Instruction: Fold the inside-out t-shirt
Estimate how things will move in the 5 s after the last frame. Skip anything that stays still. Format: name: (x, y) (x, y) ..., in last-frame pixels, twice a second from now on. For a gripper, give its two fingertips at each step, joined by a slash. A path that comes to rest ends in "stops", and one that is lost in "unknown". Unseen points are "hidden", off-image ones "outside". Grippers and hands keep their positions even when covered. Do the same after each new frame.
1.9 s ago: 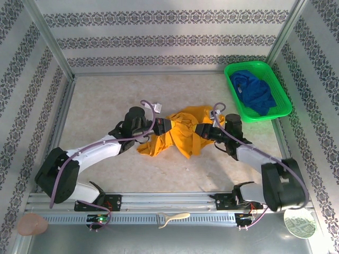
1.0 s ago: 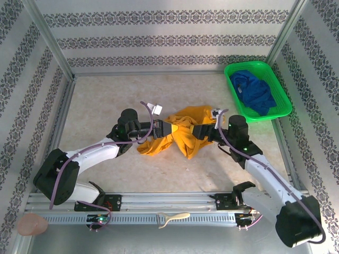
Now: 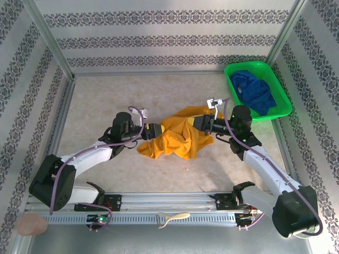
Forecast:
robot's left gripper: (158, 128)/(164, 128) (167, 121)/(176, 127) (174, 124)/(181, 129) (185, 126)/(185, 126) (181, 124)/(181, 124) (175, 121)/(175, 121) (179, 109)/(179, 109) (180, 110)/(180, 110) (167, 105)/(168, 104) (162, 108)/(164, 103) (173, 123)/(177, 120)
robot's right gripper: (188, 119)/(188, 119) (187, 120)/(187, 120) (188, 122)/(188, 122) (195, 124)/(200, 125) (187, 136)/(196, 135) (192, 124)/(193, 124) (189, 121)/(197, 122) (187, 117)/(197, 116) (183, 117)/(183, 117) (184, 118)/(184, 118) (186, 118)/(186, 118)

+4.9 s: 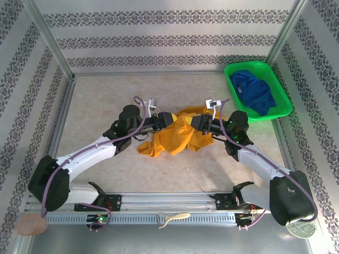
robot's left gripper: (172, 120)/(176, 118) (175, 119)/(179, 118) (177, 120)/(182, 118) (182, 117)/(182, 117) (183, 95)/(183, 95) (183, 98)/(183, 98) (188, 108)/(193, 107) (167, 116)/(177, 113) (183, 120)/(187, 118) (178, 112)/(178, 112) (169, 110)/(169, 110)
robot's right gripper: (185, 118)/(186, 118) (186, 119)/(186, 119) (186, 118)/(186, 118) (189, 118)/(189, 118) (195, 119)/(198, 120) (183, 116)/(191, 113) (199, 114)/(200, 114) (193, 120)/(193, 120) (193, 120)/(193, 120) (194, 143)/(198, 142) (197, 131)/(205, 130)

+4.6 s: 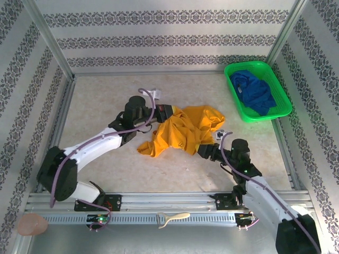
orange t-shirt: (184, 130) (183, 130) (182, 131) (182, 131) (182, 131) (182, 130) (183, 130) (186, 131) (189, 132) (189, 122) (185, 102)
robot's left gripper: (174, 108)/(174, 108) (169, 113)/(169, 113) (171, 114)/(171, 114) (171, 115)/(171, 115) (167, 114)/(167, 114) (167, 114)/(167, 114) (168, 114)/(168, 114) (145, 123)/(155, 121) (142, 149)/(154, 148) (152, 129)/(152, 129) (114, 81)/(114, 81)
robot's right gripper: (196, 145)/(201, 145) (195, 126)/(203, 125) (178, 125)/(184, 121) (182, 116)/(182, 116) (197, 110)/(197, 109) (183, 127)/(190, 125) (176, 125)/(176, 125) (218, 120)/(219, 120) (223, 125)/(223, 125) (231, 107)/(231, 108) (245, 79)/(245, 79)

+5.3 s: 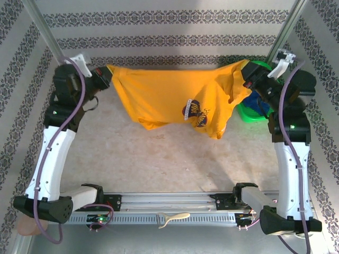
orange t-shirt: (182, 96) (183, 108) (195, 130) (191, 133) (191, 133) (191, 133) (191, 133) (187, 112) (191, 113) (196, 122) (199, 126)
robot's left gripper: (109, 69)/(109, 69) (100, 66)/(101, 65) (128, 129)/(134, 125) (171, 120)/(180, 121) (169, 123)/(178, 125) (174, 123)/(182, 125) (170, 128)/(170, 128) (133, 77)/(133, 77) (127, 60)/(127, 60) (148, 103)/(148, 102) (146, 116)/(151, 112)
robot's right gripper: (244, 62)/(245, 62) (245, 52)/(245, 52) (225, 106)/(225, 106) (226, 110)/(226, 111) (227, 111)/(227, 111) (227, 111)/(227, 111) (227, 111)/(227, 111) (244, 75)/(245, 75) (257, 46)/(257, 46) (241, 86)/(241, 86) (236, 104)/(236, 104)

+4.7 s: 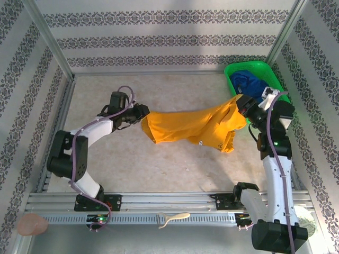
robot's left gripper: (148, 113)/(150, 112) (148, 120)/(154, 117) (147, 127)/(153, 125) (151, 127)/(153, 127) (152, 115)/(153, 115) (152, 121)/(156, 119) (146, 124)/(152, 122) (148, 126)/(154, 124) (151, 122)/(156, 121) (151, 122)/(156, 120) (152, 120)/(157, 118)
robot's right gripper: (238, 96)/(238, 96) (235, 105)/(235, 105) stops

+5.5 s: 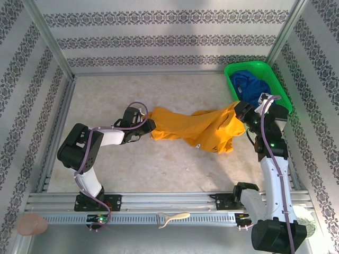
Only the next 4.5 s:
orange t-shirt: (199, 127) (191, 99) (183, 72) (173, 76) (180, 82) (186, 64) (187, 70) (177, 86) (172, 58) (174, 72)
robot's left gripper: (152, 126)/(155, 125) (137, 78)/(137, 78) (97, 29)/(97, 29) (44, 10)/(44, 10) (107, 43)/(107, 43) (85, 16)/(85, 16) (71, 18)/(71, 18) (96, 27)/(96, 27) (97, 14)/(97, 14) (110, 78)/(110, 78)
robot's right gripper: (236, 103)/(236, 103) (251, 78)/(251, 78) (276, 37)/(276, 37) (310, 19)/(310, 19) (257, 20)/(257, 20) (277, 7)/(277, 7) (297, 5)/(297, 5) (257, 5)/(257, 5) outside (218, 81)/(218, 81)

